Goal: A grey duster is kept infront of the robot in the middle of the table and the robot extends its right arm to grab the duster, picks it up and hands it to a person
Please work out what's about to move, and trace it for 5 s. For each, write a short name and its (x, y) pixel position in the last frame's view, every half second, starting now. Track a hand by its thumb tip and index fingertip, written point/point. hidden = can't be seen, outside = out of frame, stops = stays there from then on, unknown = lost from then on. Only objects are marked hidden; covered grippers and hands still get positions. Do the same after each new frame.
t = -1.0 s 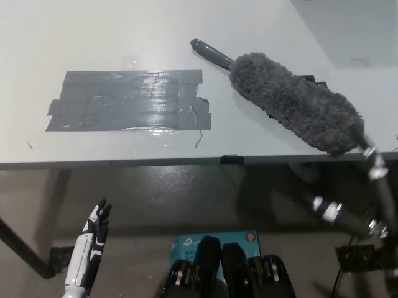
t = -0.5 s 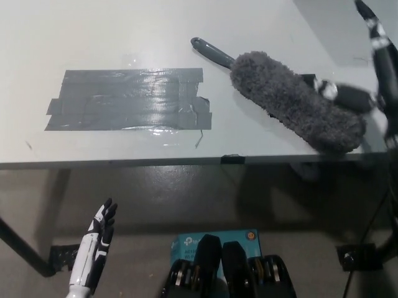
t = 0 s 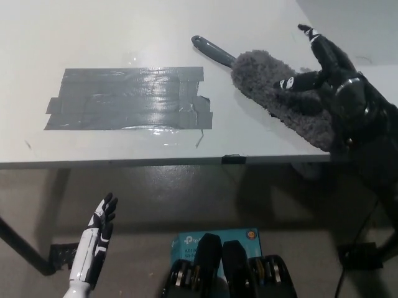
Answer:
grey fluffy duster: (286, 96) (286, 96) (284, 96) (288, 94) (286, 96) (290, 106) (286, 112) (279, 124) (264, 148) (269, 135) (278, 120)
left robot hand: (110, 222)/(111, 193) (109, 219)/(110, 189) (109, 215)/(110, 185) (109, 213)/(109, 183) (108, 210)/(108, 180) stops
right robot hand: (274, 86)/(298, 26) (278, 109)/(295, 59) (275, 120)/(298, 79) (287, 113)/(302, 79) (292, 114)/(298, 81) (291, 119)/(305, 93) (280, 120)/(296, 106) (275, 130)/(291, 126) (261, 152)/(269, 148) (267, 140)/(264, 135) (279, 125)/(271, 119)

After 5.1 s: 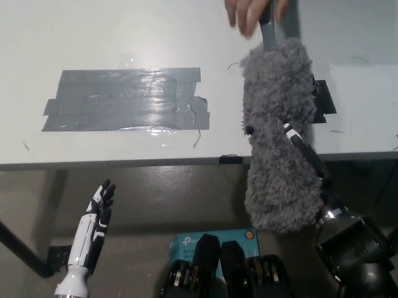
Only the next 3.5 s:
grey fluffy duster: (280, 118) (261, 118) (236, 19) hidden hidden hidden hidden hidden
left robot hand: (108, 207)/(108, 179) (106, 203)/(106, 174) (105, 201)/(104, 171) (106, 201)/(105, 173) (106, 207)/(104, 178) (109, 213)/(104, 184) stops
right robot hand: (282, 122)/(272, 117) (262, 115)/(252, 112) (264, 111)/(241, 106) (269, 150)/(261, 159) (279, 203)/(296, 184) (281, 214)/(308, 185) (281, 213)/(315, 172) (277, 214)/(312, 166)
human hand: (279, 20)/(248, 37) (261, 35)/(241, 43) outside outside outside outside outside outside

